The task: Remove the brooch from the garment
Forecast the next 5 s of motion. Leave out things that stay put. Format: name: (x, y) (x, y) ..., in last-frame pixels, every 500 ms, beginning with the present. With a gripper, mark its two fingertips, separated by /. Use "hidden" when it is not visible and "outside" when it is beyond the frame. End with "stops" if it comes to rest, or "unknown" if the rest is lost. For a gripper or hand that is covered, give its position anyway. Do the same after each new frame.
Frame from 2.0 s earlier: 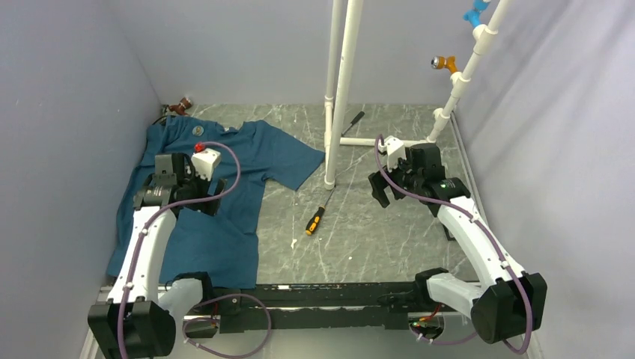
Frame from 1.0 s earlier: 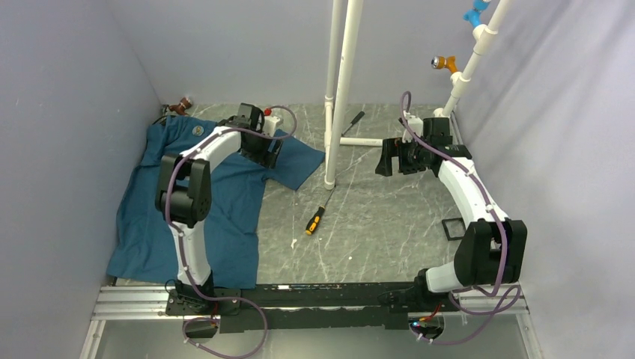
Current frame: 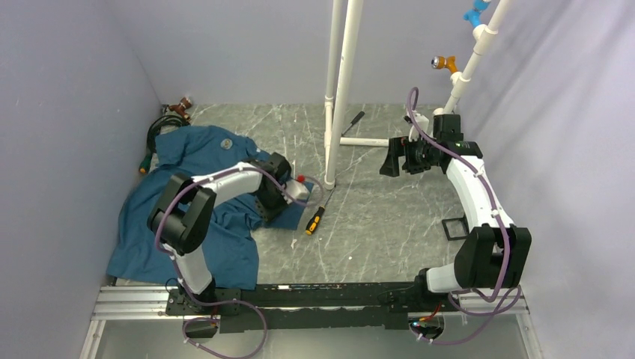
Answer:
blue T-shirt: (201, 208) (211, 218) (213, 219) (224, 222) (241, 226) (248, 228) stops
round silvery brooch: (226, 144) (249, 165) (249, 166) hidden hidden (282, 187) (282, 187) hidden (281, 188) (276, 189) (270, 191)
yellow and black screwdriver: (317, 215) (317, 215) (319, 216) (326, 215) (337, 214) stops
robot's left gripper: (269, 223)/(270, 224) (289, 253)/(289, 262) (288, 214)/(293, 230) (295, 225)/(295, 226) (317, 233)/(318, 256) (250, 174)/(272, 190) (223, 180)/(246, 181) (226, 184)/(247, 184) (228, 185)/(247, 184) (234, 187)/(247, 186) (244, 197)/(251, 195)
robot's right gripper: (380, 171)/(401, 167) (381, 174)/(402, 169) (381, 175)/(401, 170) (384, 174)/(404, 170) (381, 183)/(400, 175) (341, 203)/(353, 181) (287, 197)/(296, 177) (283, 193)/(292, 182) (290, 194)/(296, 186) (281, 196)/(282, 196) (274, 193)/(274, 193)

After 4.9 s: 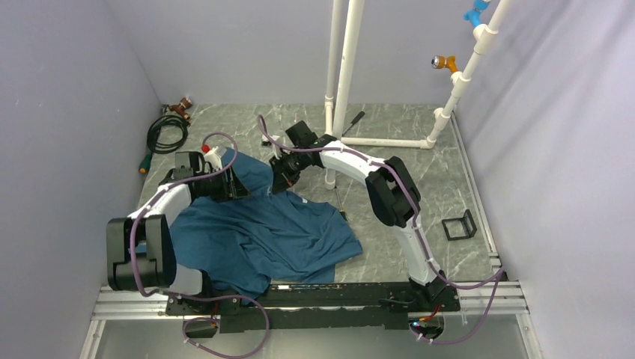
white pipe frame with taps: (385, 89) (385, 89) (386, 89) (389, 87) (392, 86) (393, 86) (398, 87) stops
robot's left gripper: (242, 196)/(251, 194) (254, 193)/(261, 192) (262, 187)/(270, 187) (265, 186)/(272, 186) (269, 184)/(270, 184) (271, 182)/(272, 182) (272, 182)/(272, 182) (270, 186)/(270, 186) (266, 194)/(266, 194) stops
robot's right gripper: (273, 192)/(273, 192) (277, 197)/(277, 197) (277, 195)/(277, 195) (282, 190)/(283, 190) (282, 190)/(282, 190) (282, 190)/(282, 189) (282, 189)/(288, 184) (279, 186)/(285, 176) (274, 192)/(276, 179) (270, 195)/(270, 187) (268, 197)/(268, 194)

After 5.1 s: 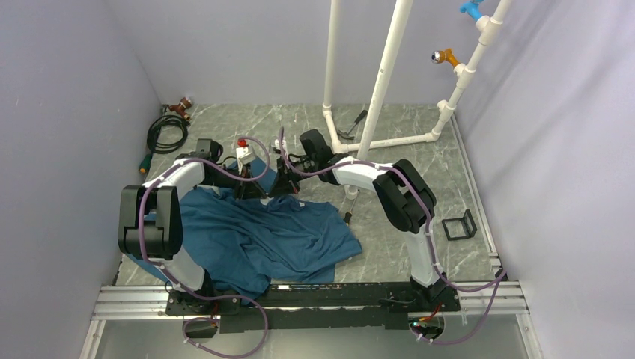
robot's left gripper: (266, 195)/(266, 196) (248, 191)/(253, 196) (253, 187)/(259, 191) (263, 192)/(263, 192) (264, 192)/(264, 192) (263, 192)/(263, 192) (255, 184)/(261, 187) (257, 190)/(267, 194) (263, 190)/(268, 192) stops

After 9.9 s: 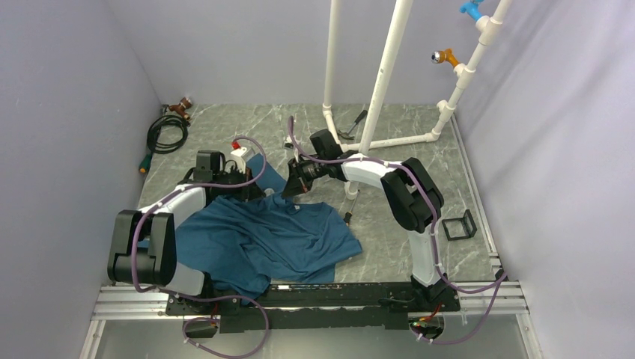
round silvery brooch: (269, 192) (260, 191) (259, 176) (268, 179) stops
robot's left gripper: (265, 194)/(265, 194) (257, 192)/(257, 192) (254, 176)/(254, 176) (261, 178)/(261, 178) (268, 178)/(268, 178) stops
robot's right gripper: (282, 196)/(282, 196) (282, 195)/(283, 194) (281, 193)/(284, 181) (280, 188)/(280, 170) (278, 188)/(276, 178) (275, 183)/(274, 178) stops

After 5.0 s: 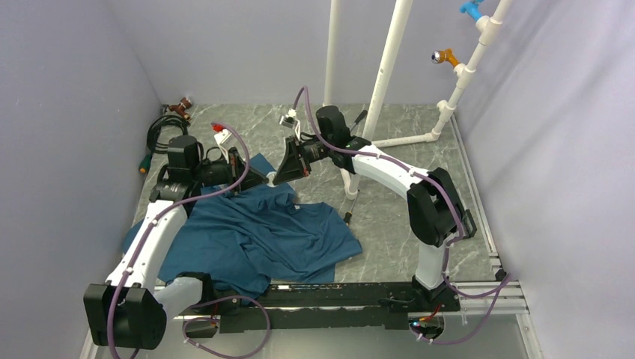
round silvery brooch: (271, 178) (272, 178) (273, 174) (271, 174) (269, 180) (273, 192) (270, 191) (274, 197) (275, 200) stops
robot's left gripper: (268, 180)/(268, 180) (268, 178)/(268, 178) (268, 173)/(268, 173) (266, 174)/(266, 174) (263, 180)/(263, 180) (267, 193)/(267, 193) (266, 195)/(266, 195) (270, 200)/(270, 200) stops
robot's right gripper: (273, 182)/(273, 181) (275, 181)/(275, 181) (275, 176)/(275, 175) (282, 176)/(282, 171) (282, 190)/(281, 180) (282, 194)/(276, 172) (286, 207)/(280, 186) (280, 211)/(274, 190) (276, 210)/(271, 191) (276, 209)/(272, 195) (275, 209)/(271, 196)

